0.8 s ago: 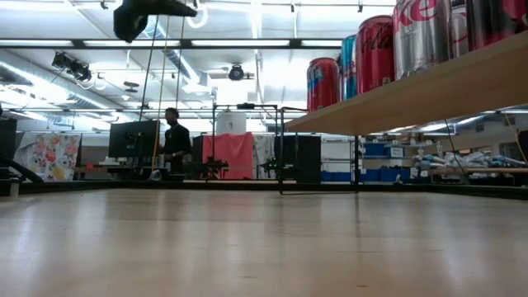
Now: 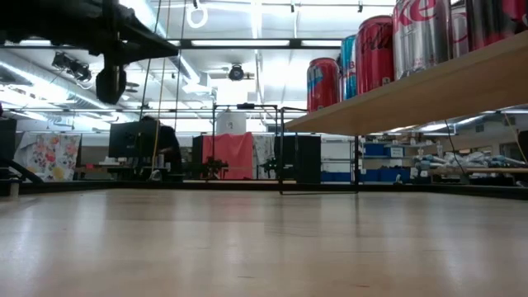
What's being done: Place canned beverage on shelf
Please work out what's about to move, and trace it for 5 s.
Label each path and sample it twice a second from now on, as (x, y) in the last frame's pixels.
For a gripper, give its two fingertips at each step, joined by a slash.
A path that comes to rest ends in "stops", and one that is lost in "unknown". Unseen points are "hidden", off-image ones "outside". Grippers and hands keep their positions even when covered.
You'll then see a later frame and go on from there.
robot's left gripper: (179, 50)/(180, 48) (161, 56)/(161, 56) (157, 63)/(157, 63) (157, 66)/(157, 66) (154, 65)/(154, 65) (154, 68)/(154, 68) (154, 68)/(154, 68) outside (146, 12)/(146, 11) (131, 32)/(131, 31) (135, 24)/(135, 24)
robot's right gripper: (436, 17)/(436, 41) (438, 52)/(444, 61) (447, 71)/(448, 73) (446, 94)/(446, 94) (446, 98)/(446, 99) (449, 128)/(450, 129) stops

